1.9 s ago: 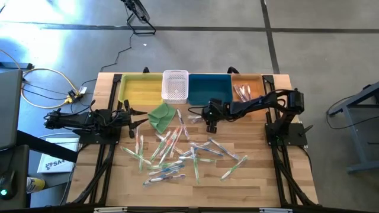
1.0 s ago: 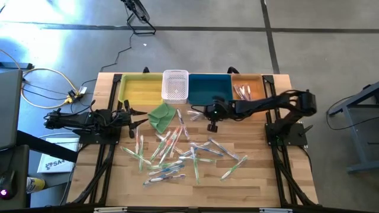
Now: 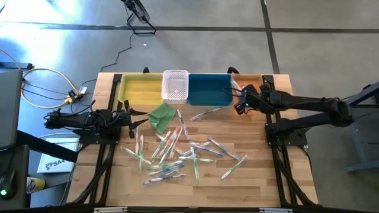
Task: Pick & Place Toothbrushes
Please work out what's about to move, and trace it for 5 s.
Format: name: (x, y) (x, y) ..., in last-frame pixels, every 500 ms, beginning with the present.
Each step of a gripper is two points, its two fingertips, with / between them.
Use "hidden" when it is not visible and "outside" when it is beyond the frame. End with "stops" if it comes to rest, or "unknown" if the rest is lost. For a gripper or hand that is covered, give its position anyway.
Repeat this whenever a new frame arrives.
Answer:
robot's right gripper: (245, 96)/(245, 96) (251, 96)/(251, 96) (253, 94)/(253, 94) (253, 95)/(253, 95) (251, 94)/(253, 94) (247, 92)/(250, 91) (227, 103)/(229, 101) (222, 115)/(222, 115) (224, 122)/(224, 122) (230, 136)/(230, 136) (231, 149)/(231, 149)

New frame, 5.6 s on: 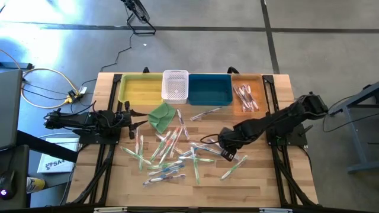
blue wrapped toothbrush: (225, 149) (225, 149) (226, 150) (226, 150) (224, 142) (223, 134) (220, 123) (218, 102) (215, 91) (212, 88) (211, 88)
robot's right gripper: (229, 151)/(232, 147) (228, 153)/(231, 149) (228, 158)/(231, 154) (229, 156)/(230, 155) (230, 154)/(230, 154) (229, 144)/(229, 144) (223, 127)/(223, 127) (223, 104)/(223, 104) (219, 94)/(219, 94) (218, 91)/(218, 91) (218, 91)/(218, 91)

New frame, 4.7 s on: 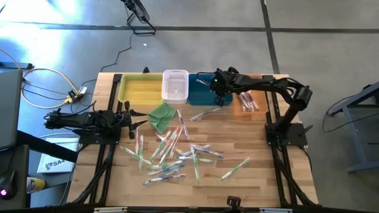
robot's right gripper: (218, 90)/(218, 90) (218, 91)/(218, 91) (218, 91)/(220, 88) (217, 94)/(217, 94) (223, 110)/(223, 110) (226, 115)/(226, 115) (221, 117)/(221, 117) (220, 114)/(220, 114) (220, 115)/(220, 115) (222, 122)/(222, 122) (232, 138)/(232, 138)

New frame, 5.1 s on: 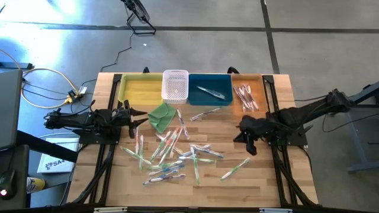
green wrapped toothbrush: (235, 169) (235, 169) (235, 169) (235, 169) (235, 168) (233, 162) (235, 161) (227, 144) (218, 127) (207, 112) (199, 101)
robot's left gripper: (148, 113)/(149, 119) (148, 113)/(149, 119) (147, 112)/(148, 117) (147, 112)/(148, 117) (147, 112)/(148, 117) (147, 113)/(148, 118) (147, 113)/(148, 118) (147, 112)/(148, 117) (147, 111)/(148, 116) (149, 110)/(151, 115) (154, 100)/(156, 105)
robot's right gripper: (234, 142)/(234, 142) (245, 159)/(245, 159) (246, 162)/(246, 162) (244, 164)/(244, 157) (247, 166)/(246, 158) (246, 161)/(246, 159) (249, 162)/(249, 161) (236, 153)/(236, 153) (221, 129)/(221, 129) (212, 110)/(212, 110) (200, 104)/(200, 104)

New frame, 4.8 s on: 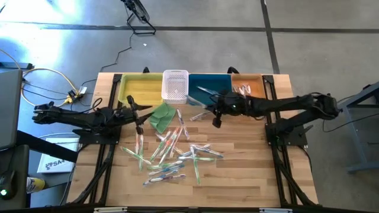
green wrapped toothbrush: (201, 104) (197, 97) (195, 99) (194, 100) (193, 100) (193, 100) (192, 101) (191, 102) (185, 91) (177, 80) (173, 78)
robot's left gripper: (153, 106)/(155, 112) (155, 92)/(157, 97) (169, 91)/(170, 96) (181, 91)/(181, 97) (188, 95)/(189, 100) (190, 95)/(190, 101) (190, 98)/(190, 98) (190, 99)/(190, 100) (186, 88)/(186, 89) (177, 75)/(177, 75) (174, 75)/(174, 76)
robot's right gripper: (204, 107)/(204, 107) (197, 99)/(197, 99) (195, 100)/(195, 100) (195, 103)/(195, 103) (195, 103)/(195, 103) (195, 104)/(195, 103) (195, 104)/(195, 104) (195, 107)/(196, 103) (203, 110)/(205, 102) (210, 108)/(211, 102) (210, 106)/(211, 101)

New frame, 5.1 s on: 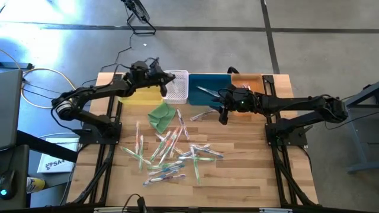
green wrapped toothbrush: (172, 78) (176, 86) stops
robot's left gripper: (175, 77)/(176, 77) (180, 82)/(180, 83) (177, 78)/(180, 82) (177, 67)/(180, 74) (179, 64)/(183, 71) (183, 78)/(185, 86) (175, 89)/(177, 98) (169, 104)/(170, 113) (167, 117)/(168, 125) (166, 127)/(166, 136) (166, 125)/(166, 134)

